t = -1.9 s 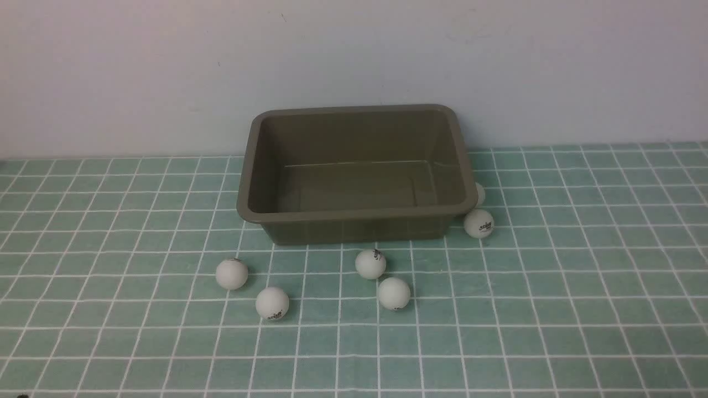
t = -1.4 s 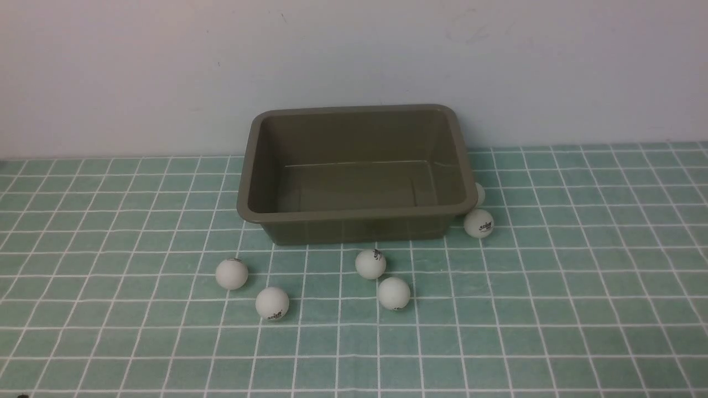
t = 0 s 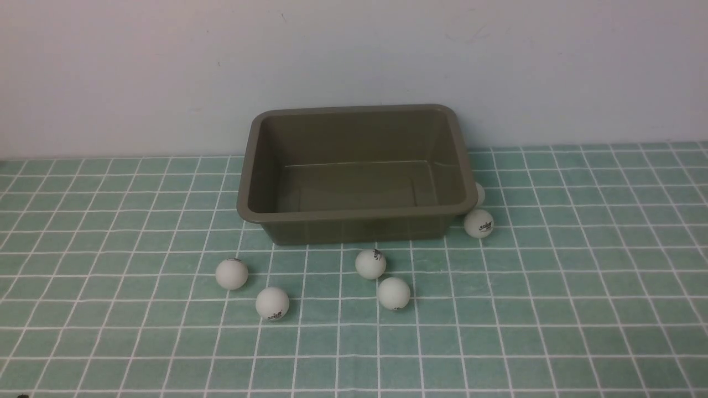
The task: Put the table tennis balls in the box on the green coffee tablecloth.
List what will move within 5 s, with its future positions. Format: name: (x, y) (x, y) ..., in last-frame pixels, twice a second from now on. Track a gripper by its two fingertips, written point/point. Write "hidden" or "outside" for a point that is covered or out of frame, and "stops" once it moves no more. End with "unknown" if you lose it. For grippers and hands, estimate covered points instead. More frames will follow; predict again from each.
robot's left gripper: outside outside outside outside outside outside/(3, 345) (7, 335)/(32, 332) (72, 265)/(106, 284) (151, 225)/(185, 239) (207, 254)/(231, 270) (218, 256)/(241, 273)

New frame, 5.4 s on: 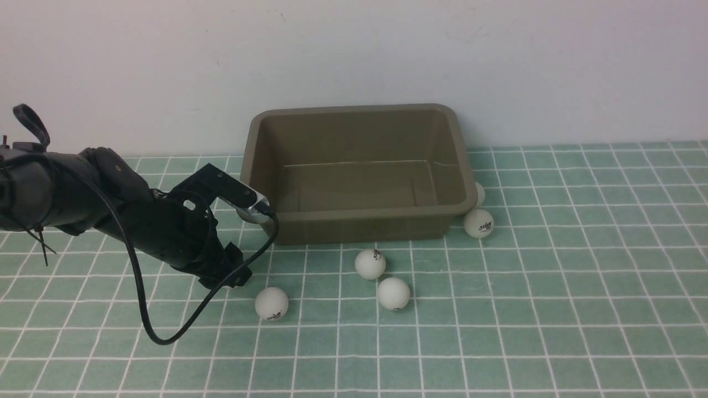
white table tennis ball: hidden hidden (289, 158) (287, 206) (293, 198) (294, 178) (289, 193) hidden hidden (323, 221) (330, 220)
white table tennis ball: (272, 303) (272, 303) (272, 303) (272, 303) (272, 303) (272, 303) (272, 303) (273, 303) (277, 290) (291, 235) (298, 218)
robot's left gripper: (227, 262)/(246, 276) (252, 199)/(271, 211) (284, 151)/(302, 164) (246, 155)/(267, 169) (227, 227)/(237, 229) (230, 308)/(251, 317) (252, 288)/(279, 300) (260, 302)/(287, 312) (274, 294)/(295, 302) (295, 214)/(315, 226) (294, 150)/(313, 166)

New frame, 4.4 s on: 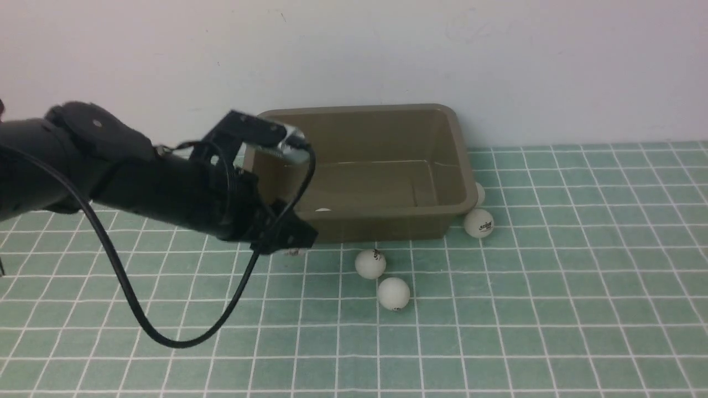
white table tennis ball: (322, 221) (329, 220) (335, 219) (337, 219) (340, 219) hidden hidden (340, 219) (340, 219) hidden hidden
white table tennis ball: (290, 239) (296, 222) (303, 205) hidden hidden (311, 220) stops
robot's left gripper: (287, 253)/(307, 263) (291, 143)/(311, 157) (290, 112)/(314, 130) (302, 183)/(320, 192) (359, 276)/(378, 286) (371, 294)/(392, 307) (380, 288)/(414, 312) (394, 282)/(417, 298) (425, 265)/(443, 279) (314, 148)/(332, 163) (293, 113)/(323, 133)

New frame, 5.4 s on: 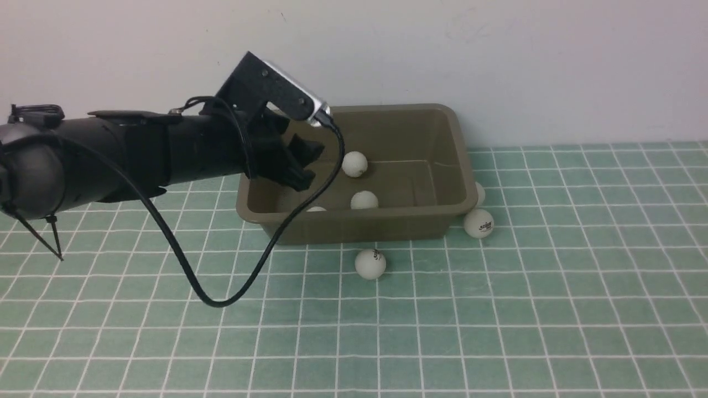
white table tennis ball: (364, 205) (382, 182) (392, 167) (385, 164) stops
white table tennis ball: (354, 164) (394, 162) (419, 158) (420, 158) (420, 158) (420, 158) (420, 158) (420, 158) (420, 158) (420, 158) hidden
white table tennis ball: (371, 263) (371, 263) (371, 263) (371, 263) (371, 263) hidden hidden hidden hidden (389, 242) (397, 204)
robot's left gripper: (360, 169)/(389, 187) (329, 282)/(358, 292) (346, 268)/(375, 275) (381, 298)/(415, 314) (354, 250)/(388, 267) (352, 253)/(386, 269) (359, 256)/(392, 273) (362, 264)/(391, 278) (370, 259)/(393, 271) (387, 257)/(411, 271) (398, 218)/(423, 236)

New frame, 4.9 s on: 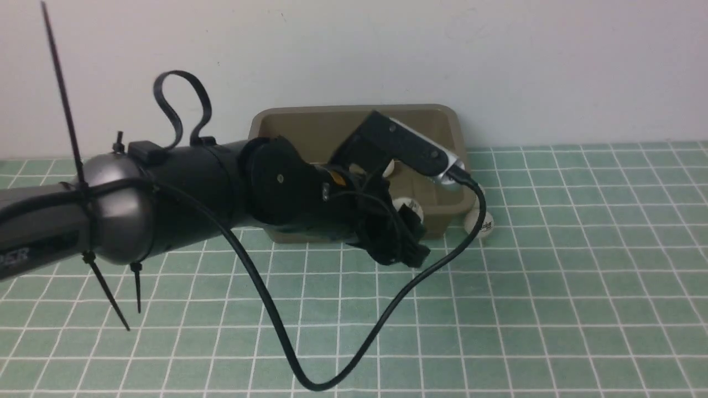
white table tennis ball: (406, 213) (352, 158) hidden hidden hidden (336, 166) stops
robot's left gripper: (401, 243)/(426, 260) (340, 152)/(359, 173) (338, 128)/(370, 152) (369, 165)/(404, 194) (225, 229)/(263, 258) (166, 178)/(206, 207) (174, 181)/(213, 210) (174, 181)/(213, 209) (174, 180)/(214, 208) (176, 173)/(217, 200) (176, 172)/(217, 199)
robot's right gripper: outside outside outside outside (690, 291)/outside (581, 201)/(605, 188) (508, 207)/(525, 191) (489, 218)/(509, 203) (471, 218)/(490, 206) (466, 218)/(481, 211) (480, 198)/(493, 192)

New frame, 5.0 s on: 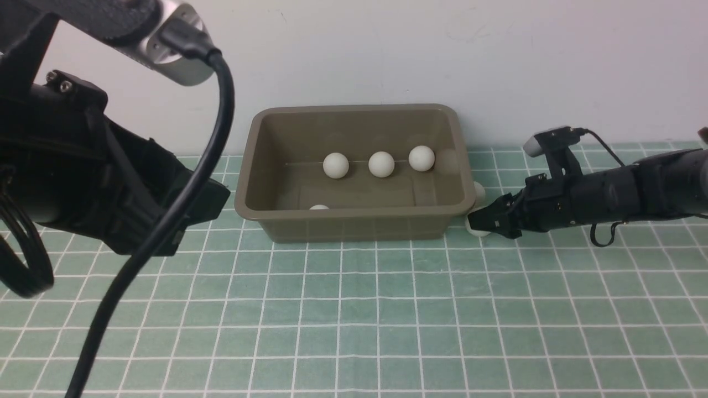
white table tennis ball: (479, 221) (500, 154) (416, 161) (429, 199) (417, 177) (425, 182) (421, 187) stops
white table tennis ball: (471, 195) (471, 195) (471, 195) (471, 195) (471, 195) (471, 195) (471, 195) (477, 189) (498, 150) (439, 150) (408, 182)
robot's left gripper: (176, 172)/(217, 199) (178, 167)/(219, 194) (178, 166)/(219, 193) (179, 164)/(220, 190) (180, 161)/(220, 188) (194, 169)/(233, 195) stops
robot's right gripper: (480, 198)/(493, 192) (430, 149)/(441, 142) (409, 154)/(429, 142) (513, 140)/(532, 128) (511, 165)/(522, 139) (471, 203)/(481, 180) (460, 200)/(471, 177) (463, 191)/(474, 173) (481, 157)/(495, 140) (439, 115)/(451, 100) (400, 168)/(413, 152)

